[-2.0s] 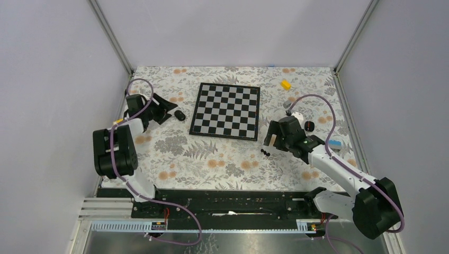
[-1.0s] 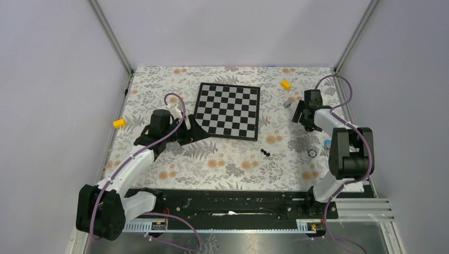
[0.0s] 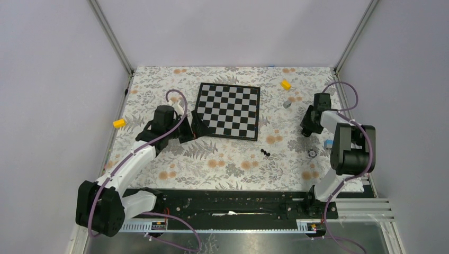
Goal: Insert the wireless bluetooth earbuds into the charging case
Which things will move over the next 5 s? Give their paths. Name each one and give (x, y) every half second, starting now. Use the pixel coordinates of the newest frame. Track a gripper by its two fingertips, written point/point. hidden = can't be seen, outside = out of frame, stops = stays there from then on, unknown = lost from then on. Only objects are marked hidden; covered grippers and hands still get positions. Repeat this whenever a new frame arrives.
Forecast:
black charging case: (307, 132) (285, 134) (264, 137) (256, 135) (255, 133) (255, 132) (254, 131) (252, 120) stops
robot's left gripper: (198, 137)/(212, 132) (213, 142)/(228, 141) (229, 142)/(243, 143) (242, 142)/(254, 143) (250, 136)/(258, 136) (254, 136)/(256, 136) (253, 134)/(254, 133) (250, 121)/(250, 121) stops
robot's right gripper: (304, 127)/(313, 131) (285, 128)/(293, 132) (255, 134)/(263, 137) (252, 128)/(259, 133) (252, 127)/(258, 132) (252, 127)/(258, 132) (257, 119)/(267, 122) (256, 120)/(261, 119) (255, 119)/(256, 118) (251, 121)/(252, 120) (251, 120)/(252, 119)

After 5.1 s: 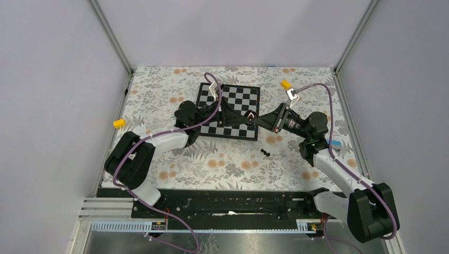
black charging case: (250, 117) (251, 121) (251, 120) (250, 120) (250, 120) (249, 121) (249, 121) (248, 122) (248, 125) (248, 131) (247, 132)
robot's left gripper: (249, 120)/(249, 120) (250, 123)/(250, 123) (250, 123)/(250, 123) (250, 123)/(249, 123) (248, 123)/(248, 122) (247, 122)/(247, 121) (244, 121)/(245, 121) (244, 120)/(244, 120) (243, 123)/(243, 123) (243, 121)/(244, 120) (240, 123)/(244, 126)
robot's right gripper: (251, 120)/(252, 119) (251, 118)/(251, 118) (251, 120)/(251, 120) (250, 120)/(251, 120) (250, 121)/(250, 121) (249, 121)/(250, 121) (249, 121)/(249, 121) (249, 122)/(249, 122) (249, 126)/(249, 125) (249, 132)/(248, 131) (248, 132)/(248, 131)

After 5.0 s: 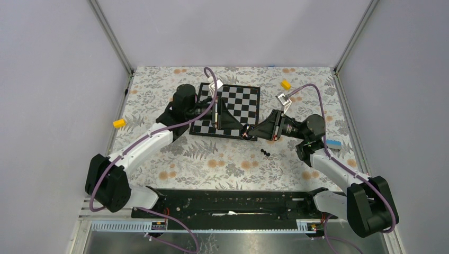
robot's left gripper: (240, 123)/(244, 126) (242, 129)/(246, 132) (234, 122)/(238, 123) (233, 123)/(231, 123) (241, 132)/(237, 129) (245, 134)/(241, 131) (245, 132)/(242, 130) (245, 131)/(243, 129) (245, 130)/(244, 129) (245, 127)/(244, 126) (240, 128)/(239, 127)
robot's right gripper: (248, 132)/(248, 131) (248, 132)/(248, 131) (248, 133)/(248, 132) (248, 133)/(248, 132) (249, 133)/(248, 132) (248, 133)/(247, 132) (248, 133)/(247, 132) (248, 133)/(247, 132) (248, 133)/(247, 132) (248, 135)/(247, 132) (252, 130)/(260, 127)

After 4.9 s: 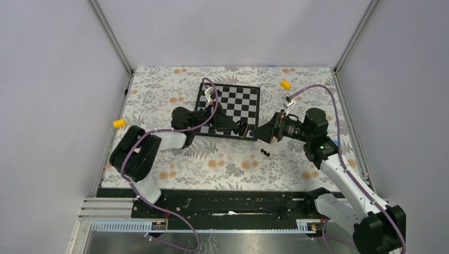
black charging case: (243, 128) (242, 134) (242, 136) (243, 135) (243, 135) (243, 134) (243, 134) (242, 135) (241, 140) (241, 148) (248, 144)
robot's left gripper: (240, 127)/(239, 125) (239, 132)/(239, 131) (240, 134)/(241, 133) (240, 133)/(241, 132) (241, 132)/(241, 131) (241, 132)/(242, 131) (241, 132)/(242, 131) (242, 132)/(243, 131) (238, 140)/(239, 139) (239, 147)/(240, 145) (246, 139)/(247, 137)
robot's right gripper: (250, 132)/(257, 129) (263, 151)/(272, 151) (268, 154)/(272, 154) (269, 151)/(275, 152) (262, 144)/(268, 144) (259, 150)/(264, 149) (258, 150)/(263, 150) (258, 148)/(260, 148) (259, 145)/(261, 145) (261, 138)/(262, 137) (257, 130)/(258, 130)

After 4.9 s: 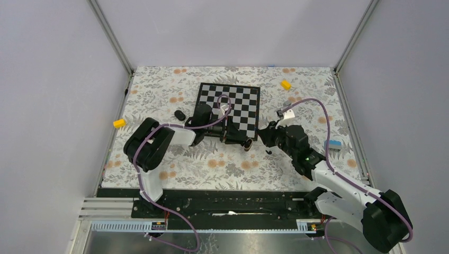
black earbud two: (269, 152) (269, 152) (280, 166) (289, 178) (289, 178) hidden hidden hidden hidden hidden (283, 172)
robot's right gripper: (258, 131)/(259, 131) (255, 126)/(256, 126) (254, 130)/(254, 130) (279, 140)/(286, 142) (286, 151)/(296, 157) (282, 166)/(292, 171) (281, 172)/(290, 176) (281, 171)/(286, 174) (267, 168)/(275, 171) (276, 164)/(284, 166) (281, 168)/(288, 171)

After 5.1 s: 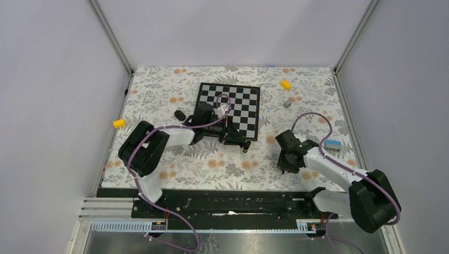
robot's right gripper: (280, 168)/(288, 171) (280, 169)/(286, 170) (281, 169)/(285, 169) (277, 154)/(280, 155) (261, 131)/(265, 131) (251, 131)/(253, 130) (250, 133)/(253, 132) (251, 133)/(254, 132) (253, 134)/(256, 133) (253, 136)/(256, 134) (251, 139)/(254, 137)

